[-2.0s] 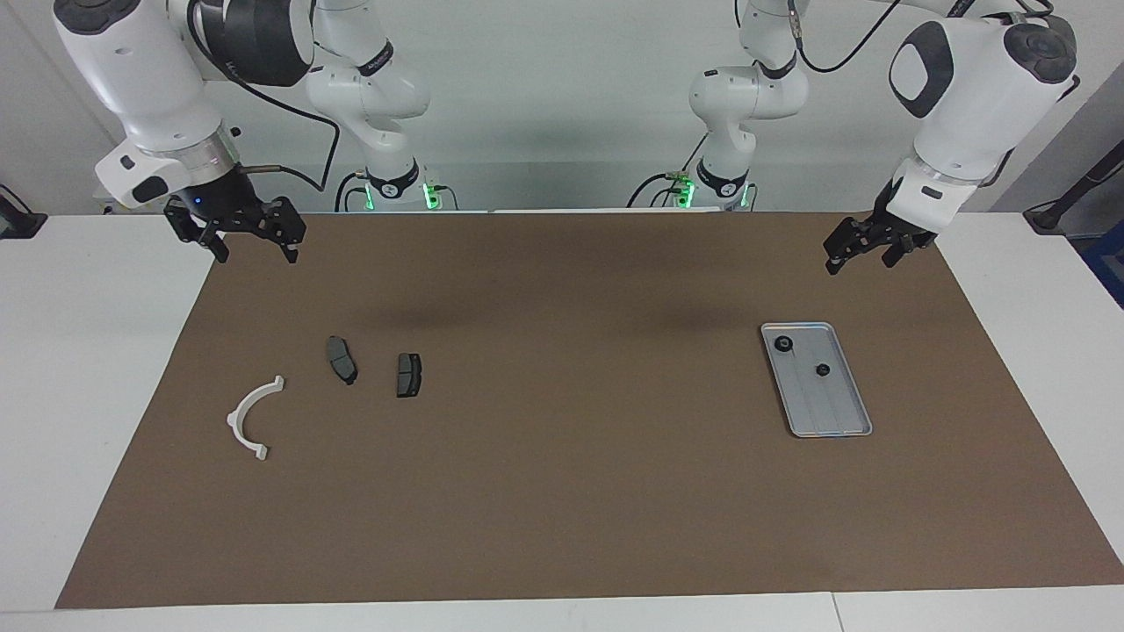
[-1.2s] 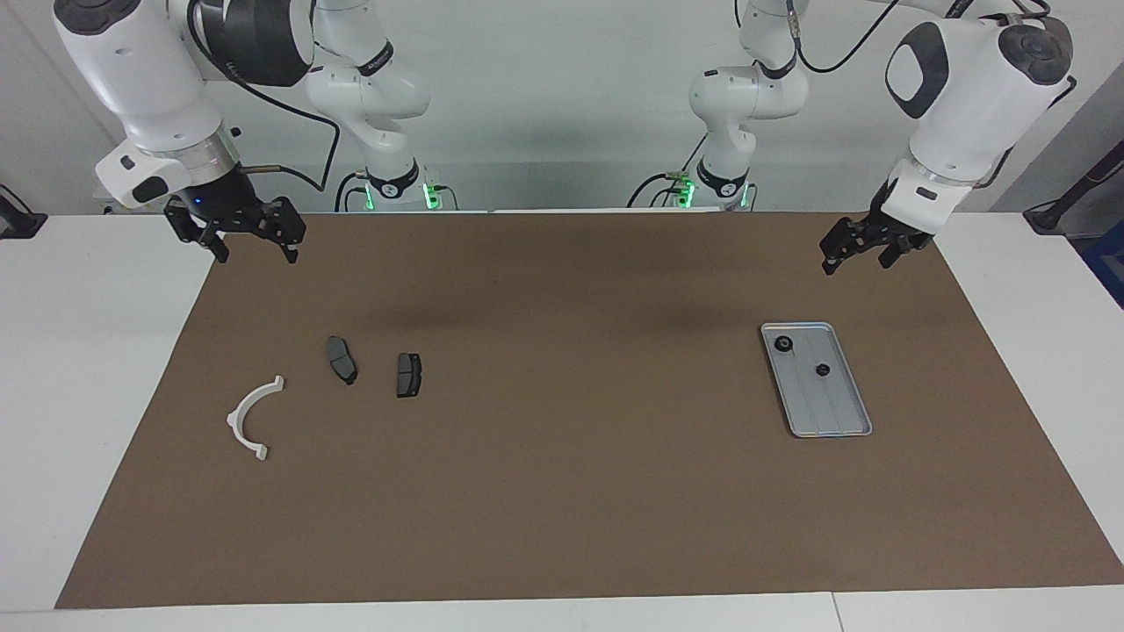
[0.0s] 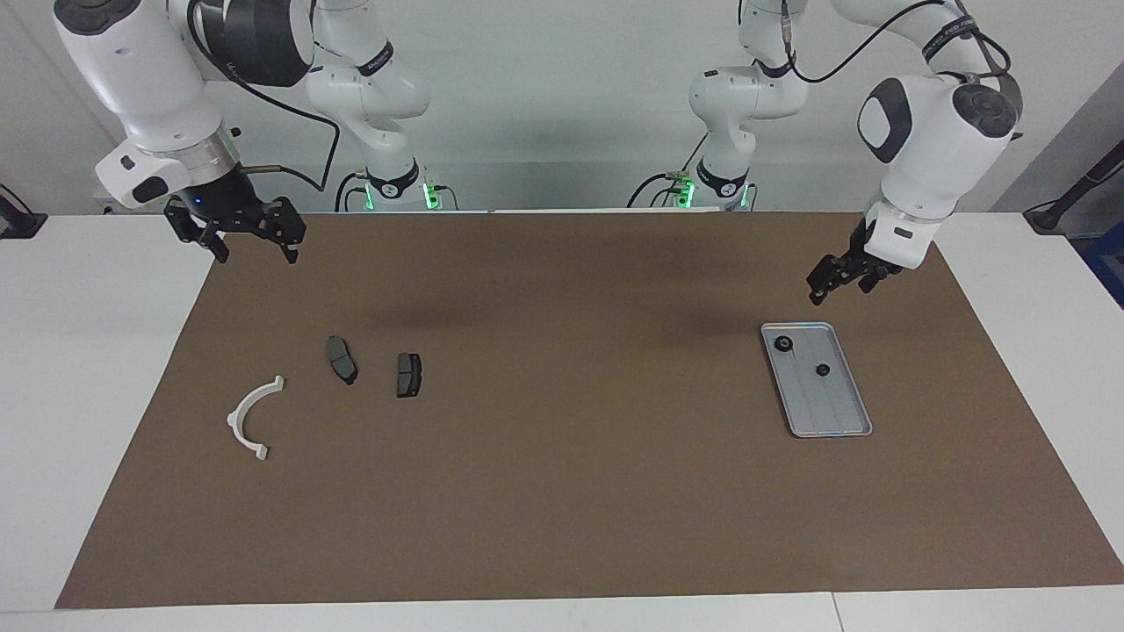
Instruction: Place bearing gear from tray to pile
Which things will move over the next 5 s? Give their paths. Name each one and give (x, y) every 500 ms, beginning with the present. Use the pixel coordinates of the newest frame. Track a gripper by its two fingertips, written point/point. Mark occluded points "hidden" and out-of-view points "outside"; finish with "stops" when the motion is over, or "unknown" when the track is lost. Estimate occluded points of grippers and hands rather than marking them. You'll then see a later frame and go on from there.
larger black bearing gear: (783, 344) (783, 344) (783, 344) (783, 344) (783, 344) (783, 344) (783, 344) (789, 346) (748, 349) (680, 353) (600, 374)
robot's left gripper: (819, 300)/(864, 289) (795, 319)/(837, 307) (787, 338)/(823, 327) (781, 352)/(809, 343) (775, 349)/(803, 340) (772, 346)/(799, 338) (777, 345)/(791, 341) (785, 348)/(799, 344) (740, 350)/(754, 344) (645, 357)/(660, 350) (604, 382)/(618, 374)

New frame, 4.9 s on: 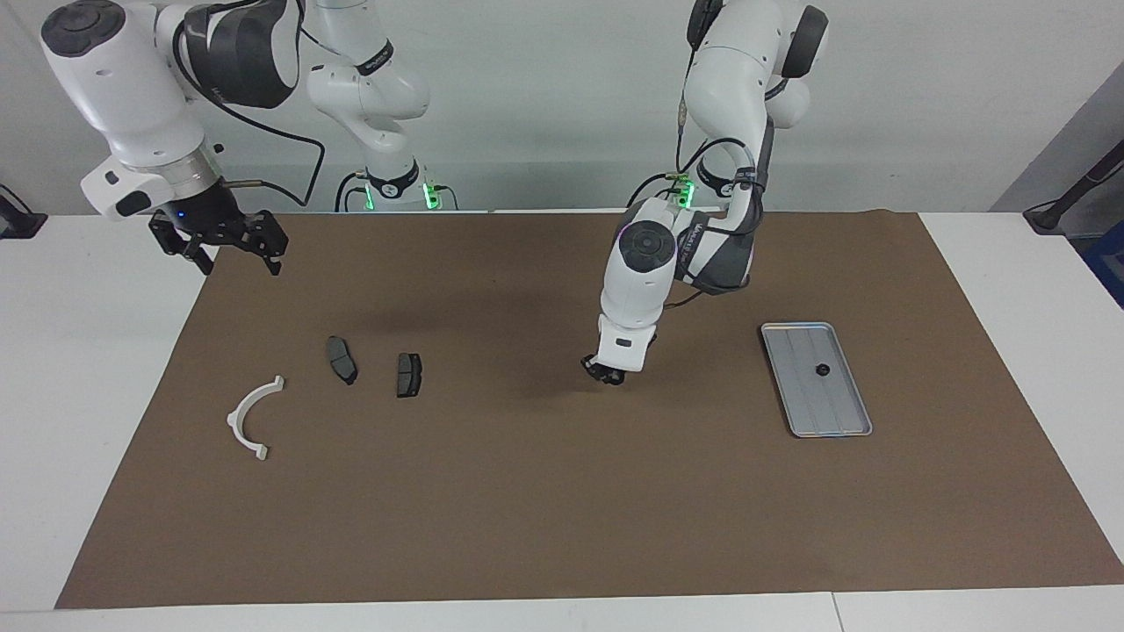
larger black bearing gear: (611, 377) (572, 364) (554, 372) stops
robot's left gripper: (606, 380)/(620, 372) (568, 368)/(582, 359) (544, 376)/(557, 368) (542, 377)/(556, 369) (541, 381)/(574, 359) (650, 374)/(690, 350) (748, 369)/(791, 355) (792, 370)/(839, 361) (808, 372)/(852, 362) stops
robot's right gripper: (211, 270)/(274, 271) (210, 269)/(273, 269) (212, 270)/(275, 270) (221, 282)/(284, 281) (235, 316)/(295, 314) (285, 356)/(346, 353) (408, 366)/(467, 364) (498, 355)/(552, 355) (521, 368)/(572, 367) (526, 372)/(575, 370) (526, 377)/(574, 376)

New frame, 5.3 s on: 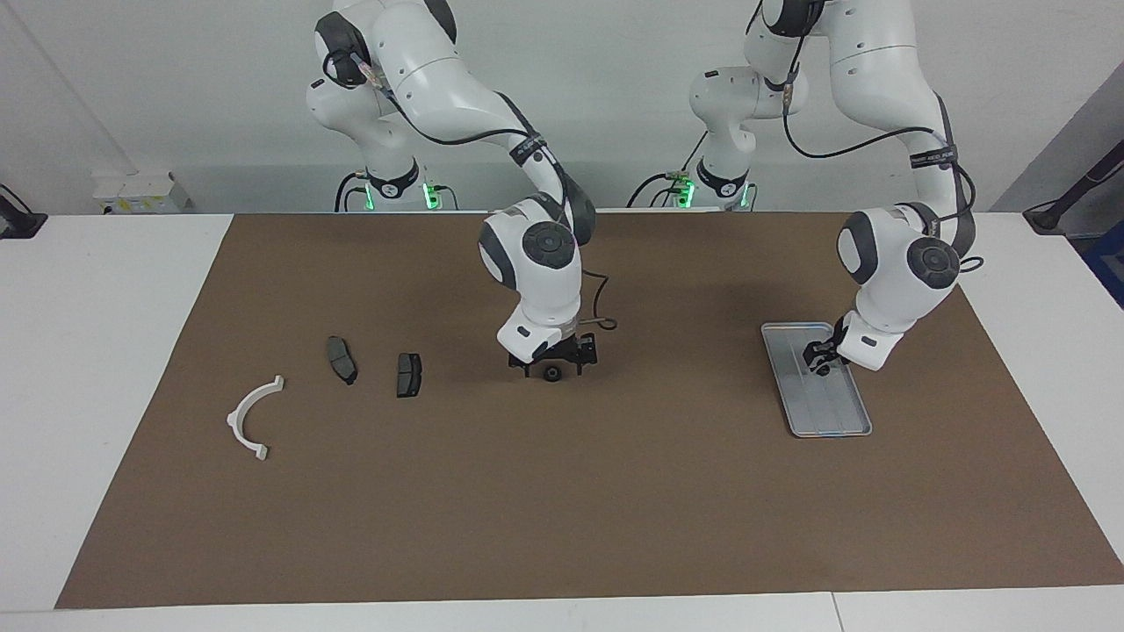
larger black bearing gear: (551, 374) (551, 374) (551, 374) (546, 377) (486, 392) (374, 414) (315, 422) stops
smaller black bearing gear: (822, 370) (822, 370) (822, 370) (822, 370) (822, 370) (803, 371) (757, 373) (640, 355) (590, 348) (580, 363) (574, 370)
robot's left gripper: (813, 369)/(843, 362) (812, 371)/(839, 365) (812, 371)/(838, 365) (812, 372)/(839, 366) (815, 371)/(833, 367) (815, 371)/(826, 368) (745, 377)/(755, 372) (623, 353)/(632, 347) (580, 361)/(590, 355) (577, 367)/(586, 362) (560, 379)/(569, 373)
robot's right gripper: (530, 374)/(578, 372) (534, 374)/(580, 372) (534, 375)/(575, 374) (545, 377)/(562, 377) (500, 392)/(519, 392) (315, 426)/(337, 422) (286, 429)/(307, 424) (297, 427)/(317, 422) stops

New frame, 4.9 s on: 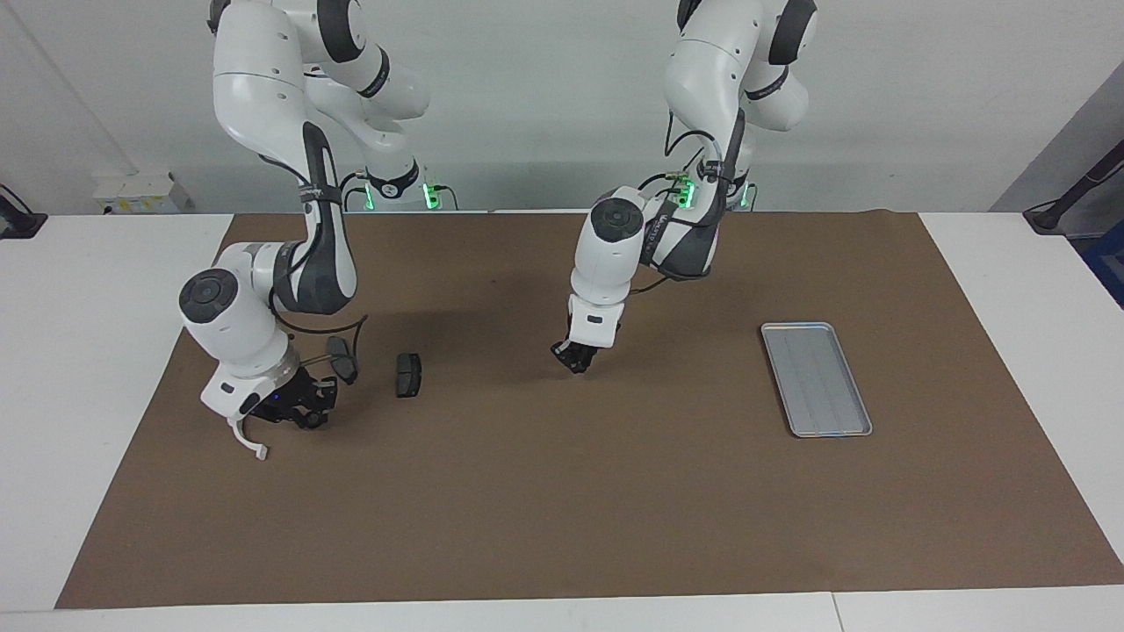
robot's left gripper: (567, 376)/(576, 370) (555, 379)/(564, 373) (556, 378)/(565, 372) (556, 378)/(565, 371) (552, 384)/(571, 368) (602, 390)/(632, 357) (707, 367)/(741, 335) (785, 325)/(824, 300) (820, 294)/(862, 274) (832, 261)/(874, 245) (827, 262)/(870, 248)
robot's right gripper: (303, 427)/(322, 422) (304, 428)/(323, 423) (299, 429)/(329, 422) (295, 432)/(334, 422) (293, 438)/(334, 428) (361, 420)/(401, 415) (459, 386)/(498, 386) (533, 352)/(571, 352) (556, 356)/(591, 355) (554, 364)/(588, 363) (547, 370)/(581, 368)

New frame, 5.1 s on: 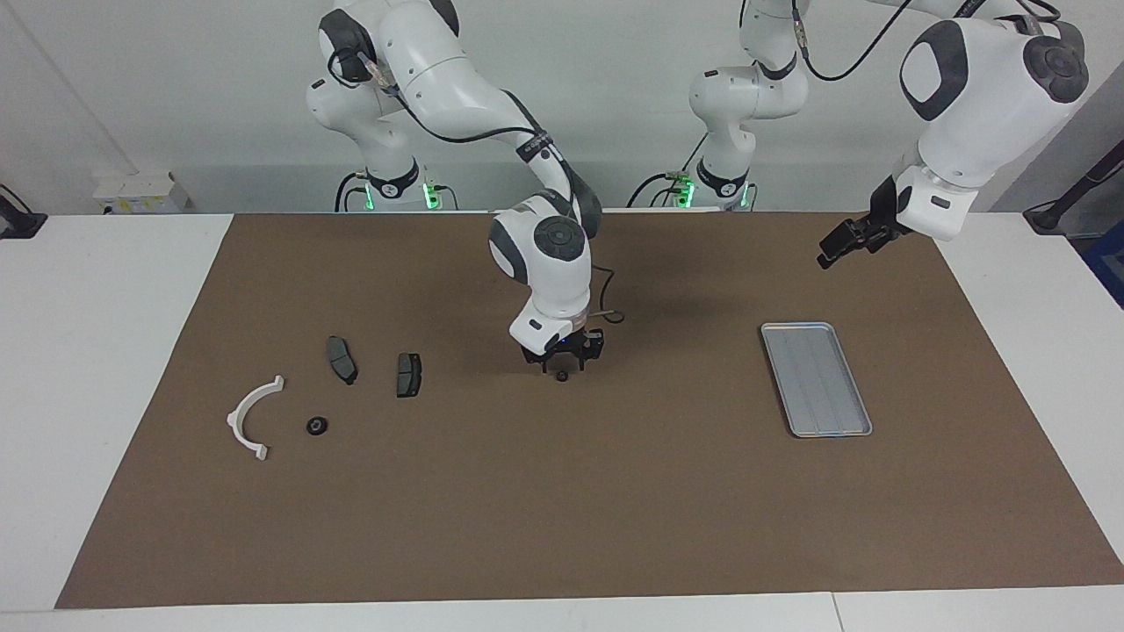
smaller black bearing gear: (562, 376) (562, 376) (562, 376) (532, 383) (464, 399) (350, 414) (336, 417) (347, 416) stops
robot's right gripper: (546, 371)/(580, 368) (547, 373)/(576, 371) (549, 374)/(573, 373) (554, 375)/(566, 374) (469, 397)/(482, 396) (334, 415)/(348, 412) (332, 414)/(346, 411) (340, 415)/(353, 411) (344, 415)/(356, 411) (343, 416)/(359, 411) (309, 415)/(363, 403)

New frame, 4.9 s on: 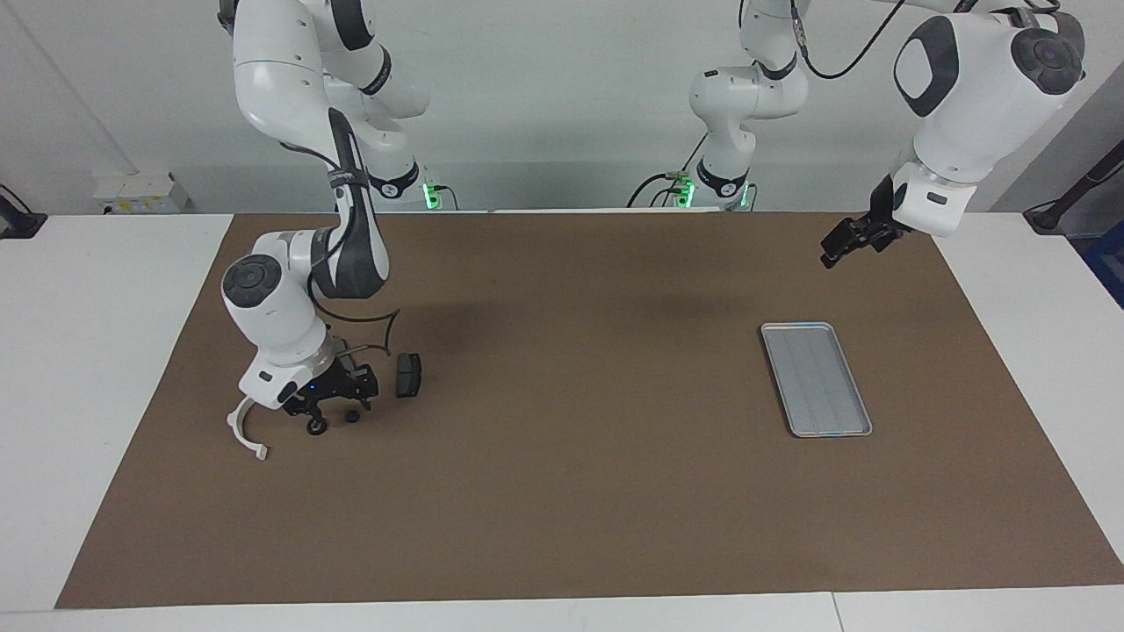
robot's right gripper: (316, 418)/(364, 407) (291, 364)/(350, 354) (275, 288)/(339, 282) (264, 268)/(329, 264) (262, 250)/(327, 247) (257, 238)/(323, 236) (253, 234)/(319, 232) (243, 232)/(308, 232) (236, 231)/(300, 232) stops

